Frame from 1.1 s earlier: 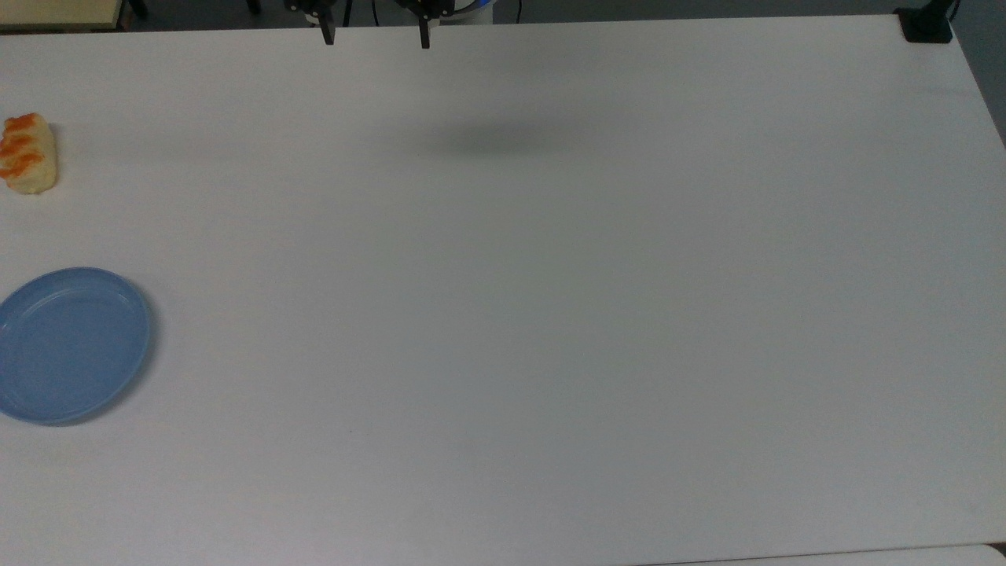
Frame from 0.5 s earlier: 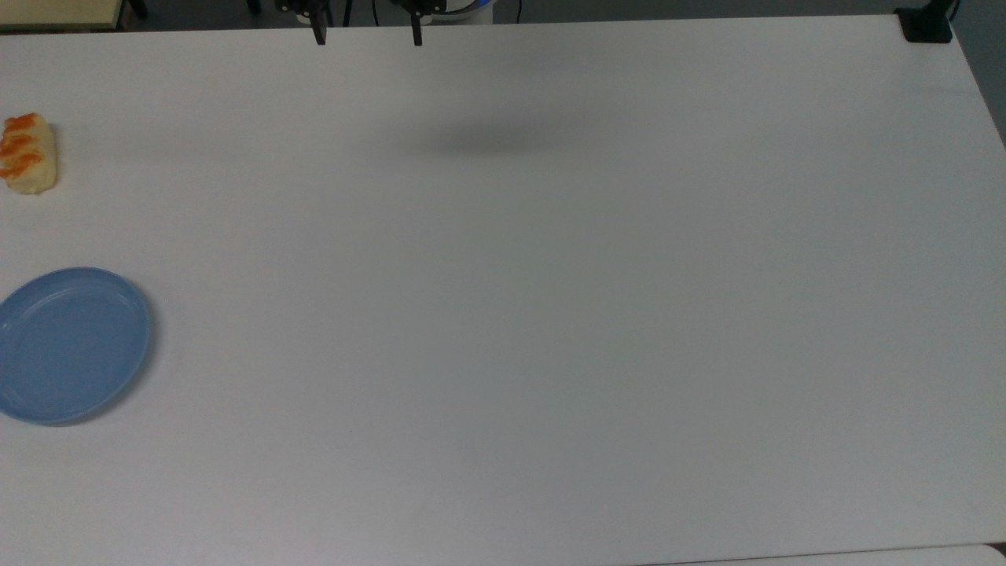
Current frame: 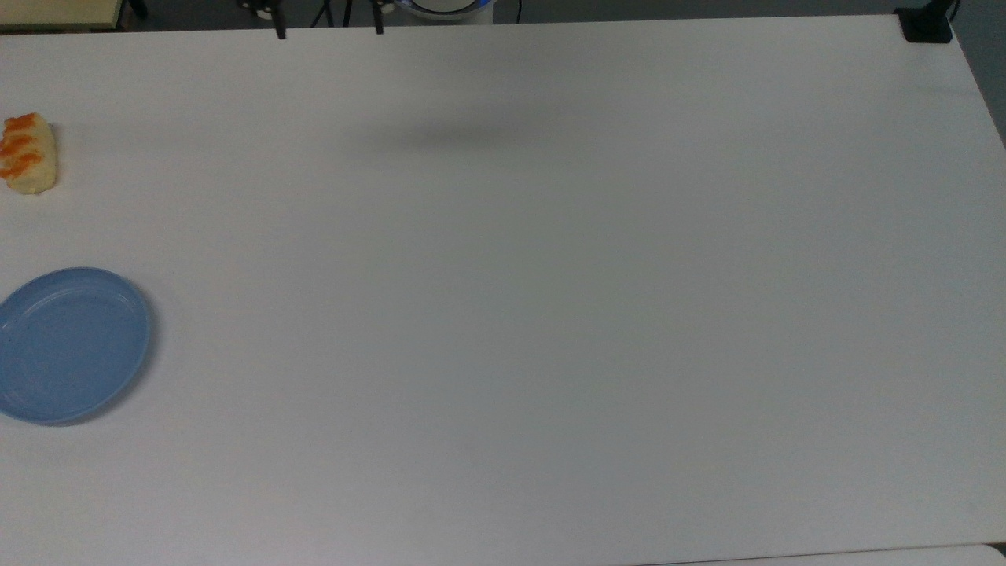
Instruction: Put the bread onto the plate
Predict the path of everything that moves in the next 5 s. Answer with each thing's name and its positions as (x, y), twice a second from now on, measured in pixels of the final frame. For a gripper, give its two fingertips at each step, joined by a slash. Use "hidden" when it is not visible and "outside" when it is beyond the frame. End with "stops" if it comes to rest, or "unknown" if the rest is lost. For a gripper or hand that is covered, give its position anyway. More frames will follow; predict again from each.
toasted bread: (27, 154) (27, 154) (27, 154) (27, 154) (25, 159) (16, 191) (22, 248) (49, 316) (77, 343) stops
black robot gripper: (281, 38)/(379, 33) outside (0, 11)/(49, 11) (0, 107)/(44, 112) (0, 148)/(48, 157) (0, 181)/(43, 195) (4, 235)/(54, 250) (33, 300)/(82, 318) (38, 322)/(104, 334) (5, 291)/(74, 316) (18, 123)/(90, 142)

